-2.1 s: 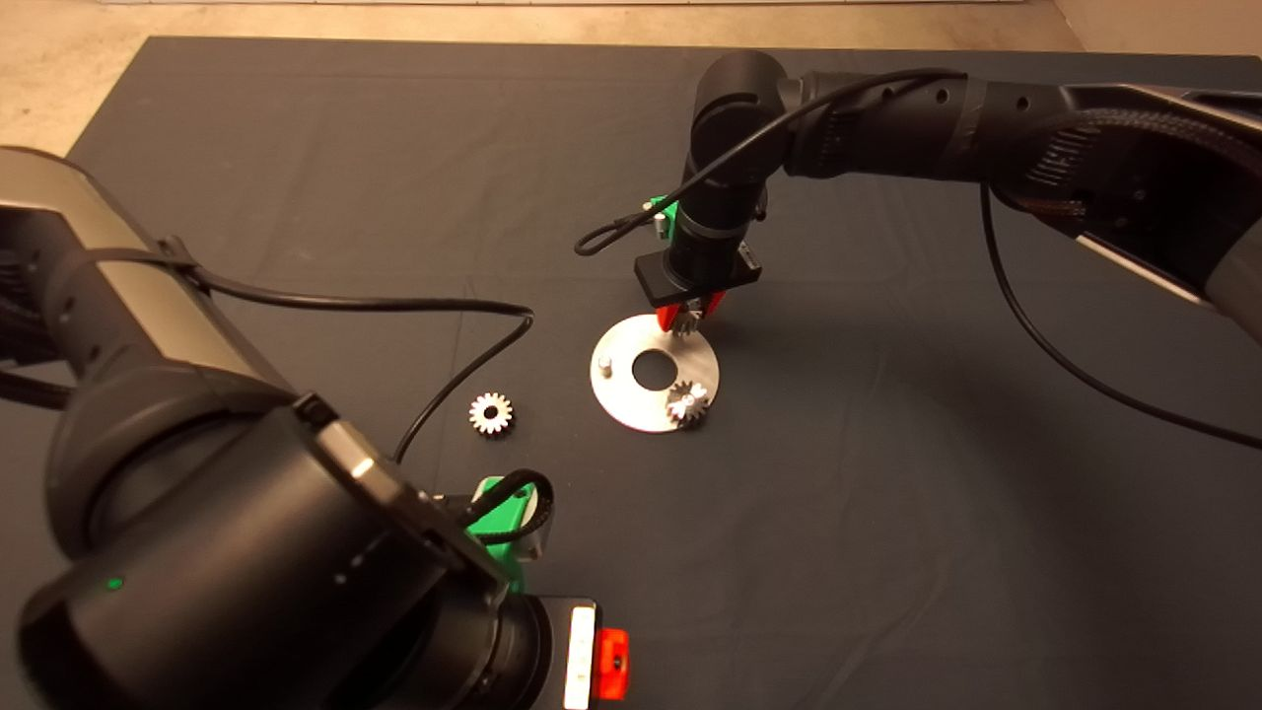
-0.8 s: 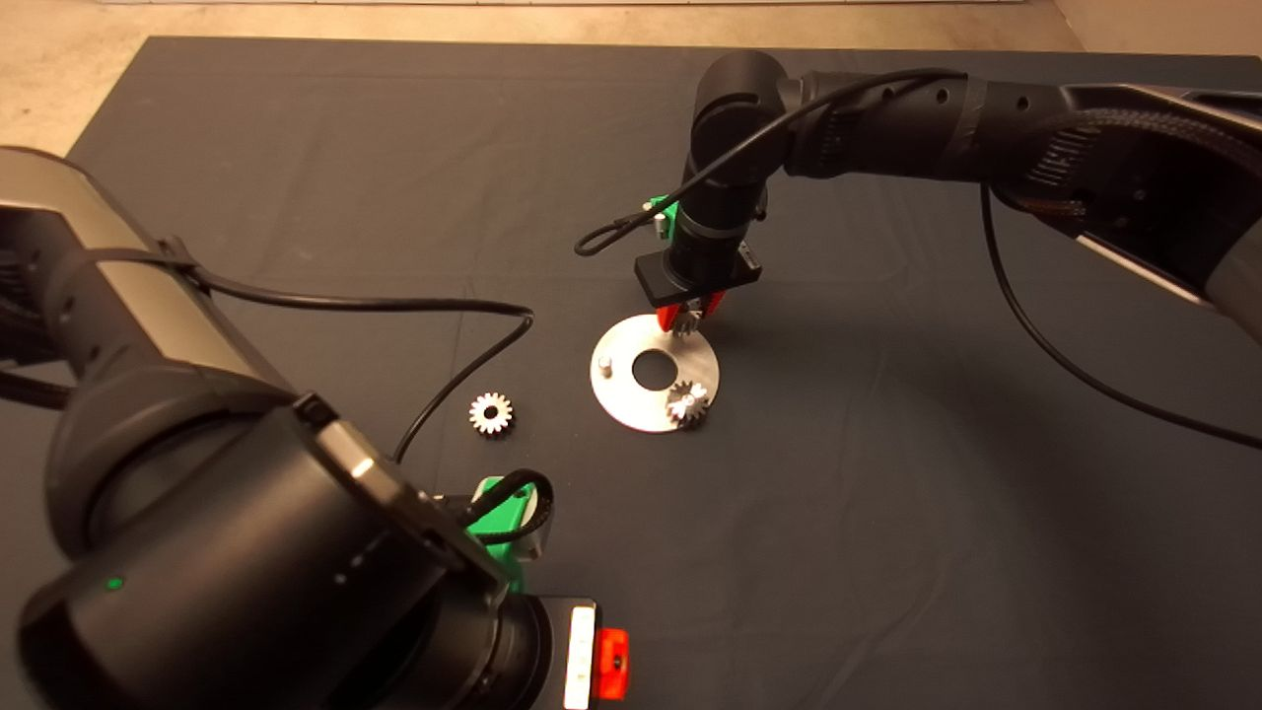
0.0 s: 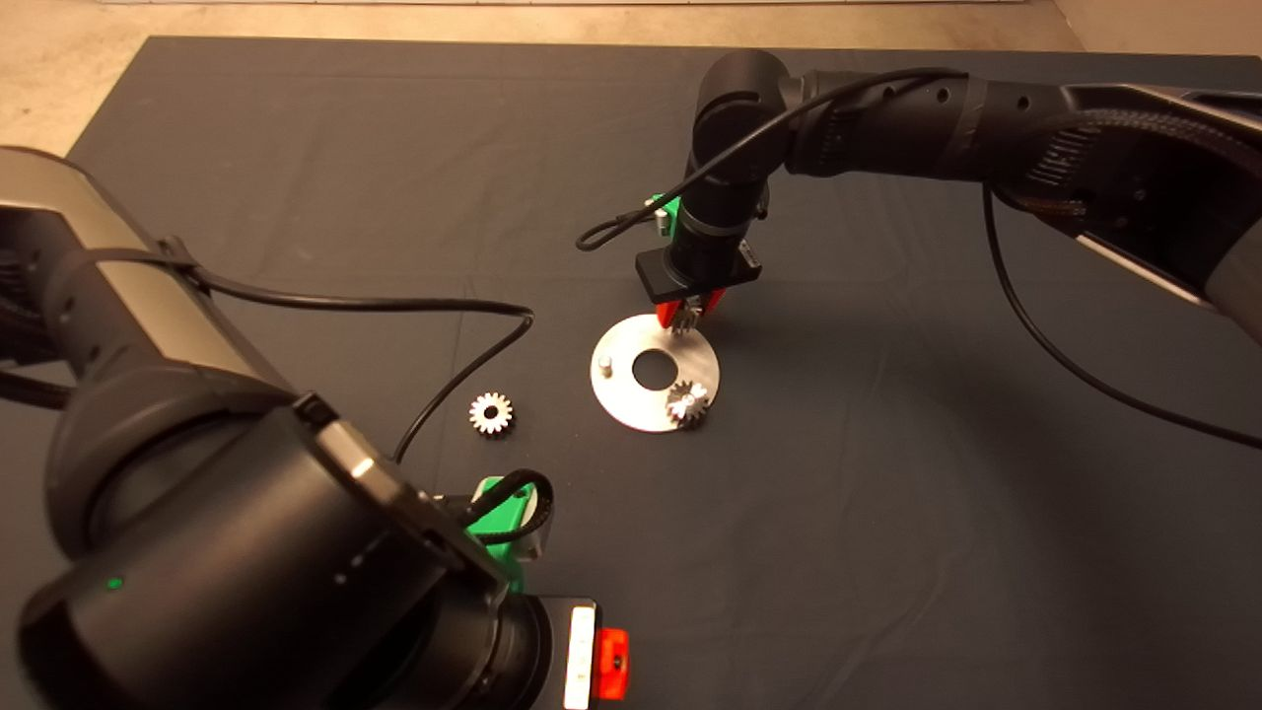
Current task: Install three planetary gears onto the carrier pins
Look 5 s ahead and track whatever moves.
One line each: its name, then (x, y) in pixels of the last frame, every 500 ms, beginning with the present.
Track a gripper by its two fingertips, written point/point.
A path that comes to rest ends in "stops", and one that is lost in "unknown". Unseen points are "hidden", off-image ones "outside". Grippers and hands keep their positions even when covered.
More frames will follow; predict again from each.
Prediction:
robot's right gripper: (672, 321)/(698, 314) (672, 321)/(698, 314) (671, 322)/(697, 315) (669, 327)/(695, 319) (672, 329)/(698, 320) (673, 330)/(699, 322) (678, 329)/(704, 321) (688, 344)/(714, 336) (687, 344)/(715, 335) (684, 344)/(722, 332) (666, 343)/(719, 328)

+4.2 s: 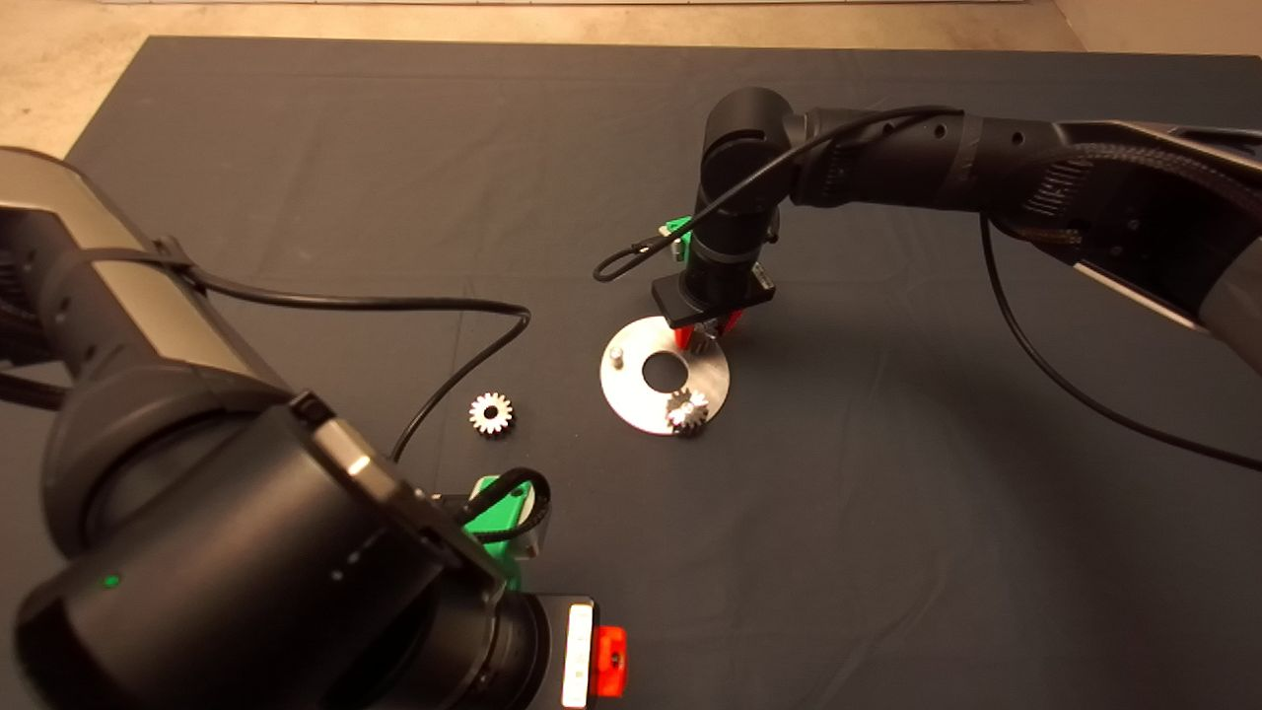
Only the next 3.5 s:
robot's left gripper: (466, 680)/(607, 677) (466, 680)/(607, 677) (466, 680)/(607, 677) (465, 679)/(606, 676) (469, 679)/(610, 679) (486, 669)/(626, 674) (499, 613)/(630, 627) (434, 466)/(537, 490)
robot's right gripper: (686, 344)/(718, 334) (681, 342)/(726, 329) (662, 324)/(719, 308) (717, 283)/(784, 268) (911, 318)/(987, 316) (933, 384)/(1009, 393) (950, 469)/(1018, 485) (937, 494)/(1003, 508)

